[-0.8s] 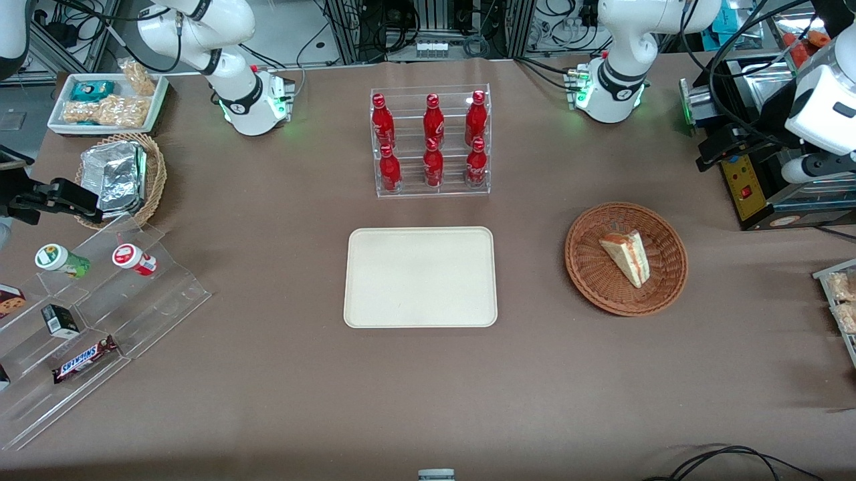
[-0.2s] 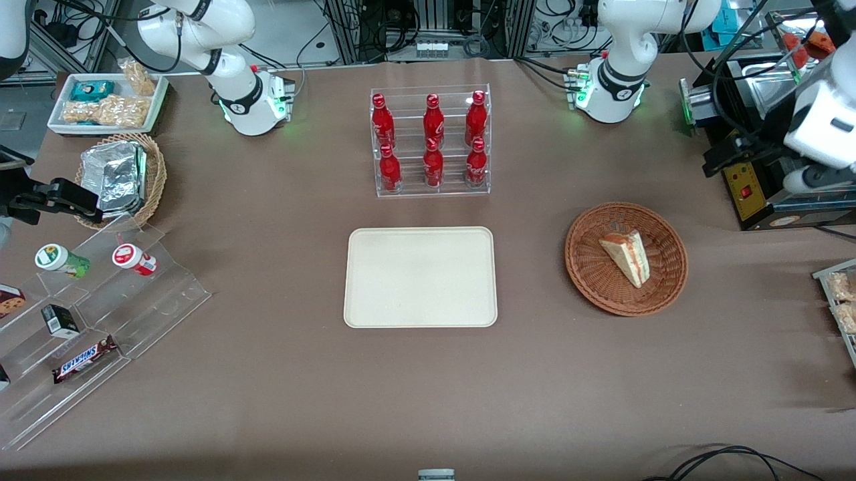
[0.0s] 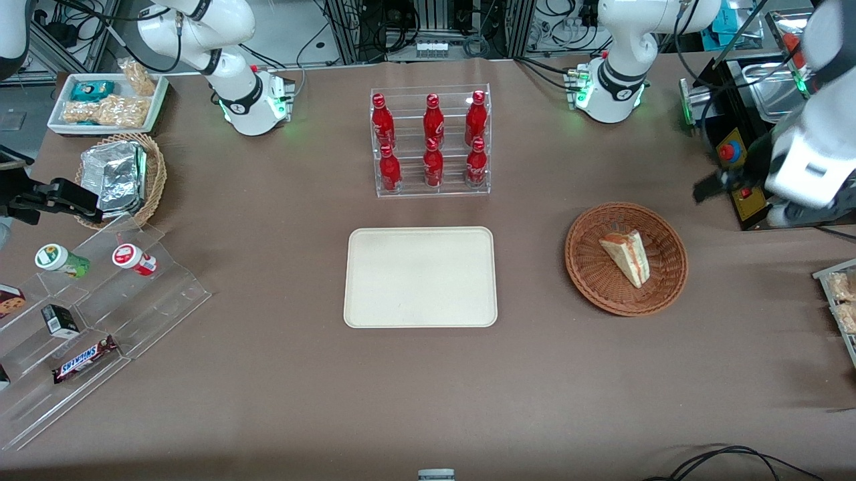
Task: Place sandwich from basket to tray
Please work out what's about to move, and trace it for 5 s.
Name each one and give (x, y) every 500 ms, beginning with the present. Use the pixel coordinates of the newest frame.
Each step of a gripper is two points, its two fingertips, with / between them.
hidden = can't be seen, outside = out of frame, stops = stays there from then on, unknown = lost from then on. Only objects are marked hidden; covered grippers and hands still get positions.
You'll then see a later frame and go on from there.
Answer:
triangular sandwich: (629, 255) (629, 255) (629, 256) (633, 263) (636, 267) (615, 260) (533, 251) (467, 270) (439, 271) stops
gripper: (697, 199)/(744, 184) (654, 252)/(682, 229) (628, 269)/(649, 243) (609, 261)/(627, 241) (637, 264)/(643, 258) (617, 247)/(623, 245) (533, 226)/(540, 227) (464, 251)/(470, 250) (437, 257)/(445, 256) (422, 265)/(448, 260) (451, 270)/(490, 257)

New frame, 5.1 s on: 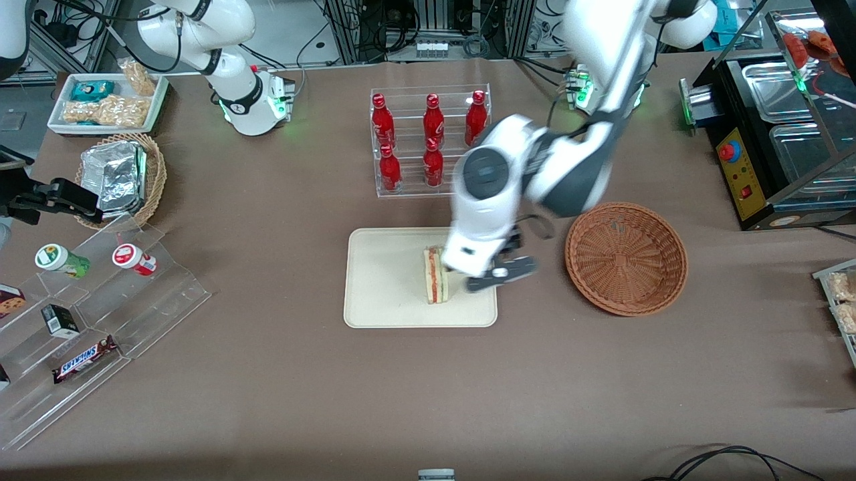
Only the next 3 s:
gripper: (461, 270)/(501, 256) (576, 252)/(618, 231) (638, 238)/(680, 214) (690, 209)/(734, 186) (703, 192)/(751, 174) (704, 178)/(754, 162) (695, 180)/(749, 167)

